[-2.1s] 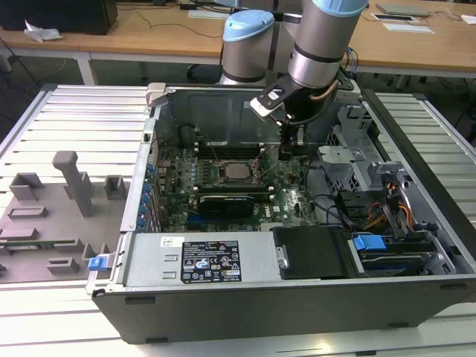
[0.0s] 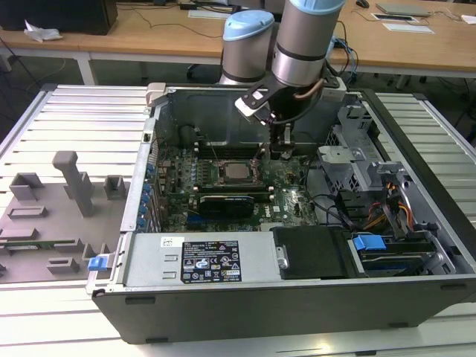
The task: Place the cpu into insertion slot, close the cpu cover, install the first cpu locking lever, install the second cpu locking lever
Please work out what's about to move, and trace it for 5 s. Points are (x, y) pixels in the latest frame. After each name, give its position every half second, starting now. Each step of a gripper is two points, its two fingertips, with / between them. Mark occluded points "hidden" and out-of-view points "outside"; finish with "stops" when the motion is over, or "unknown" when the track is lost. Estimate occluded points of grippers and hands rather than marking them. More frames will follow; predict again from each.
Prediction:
metal CPU socket cover: (261, 160) (258, 160) (256, 159) (254, 159) (248, 161) (243, 164) (239, 170) stops
gripper: (274, 158)/(274, 158) (269, 158)/(269, 158) (266, 158)/(266, 158) (264, 158)/(264, 158) (263, 158)/(263, 158) (262, 158)/(262, 158) (258, 159)/(258, 158) (248, 160)/(248, 160) (244, 163)/(244, 163) stops

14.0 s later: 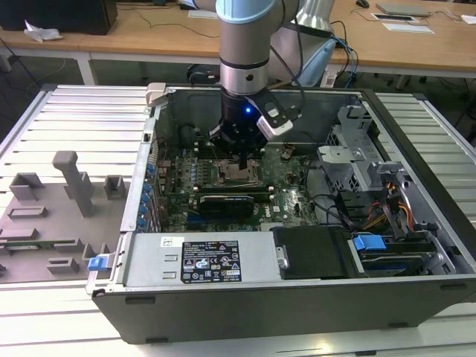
gripper: (243, 167)/(243, 167) (240, 167)/(240, 167) (234, 168)/(234, 168) (230, 170)/(230, 170) (227, 172)/(226, 172) (225, 174)/(225, 174) (225, 174)/(225, 174) (227, 174)/(226, 174) (228, 172)/(228, 172) (234, 172)/(234, 172) (239, 172)/(239, 172)

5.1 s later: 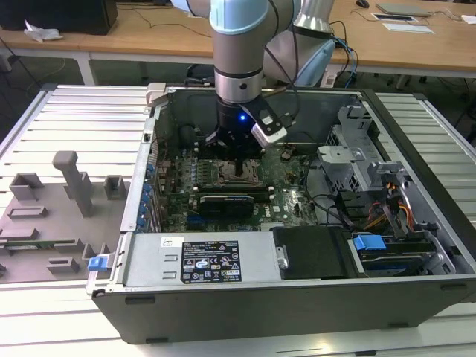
gripper: (239, 172)/(239, 172) (240, 169)/(240, 169) (241, 162)/(241, 162) (241, 161)/(241, 161) (241, 161)/(241, 161) (241, 161)/(241, 161) (241, 160)/(241, 160) (241, 156)/(241, 156) (242, 151)/(242, 151) (242, 150)/(242, 150) (237, 150)/(236, 150)

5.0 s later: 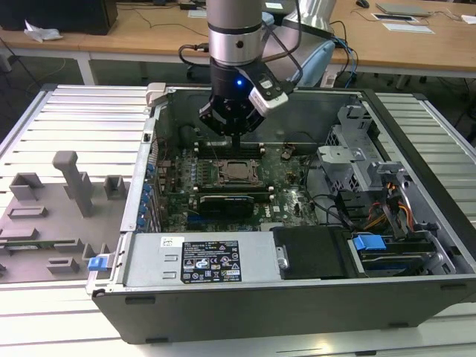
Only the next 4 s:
gripper: (237, 150)/(236, 150) (226, 150)/(225, 150) (218, 150)/(217, 150) (211, 151)/(210, 151) (209, 150)/(209, 150) (204, 147)/(204, 147) (202, 140)/(202, 140) stops

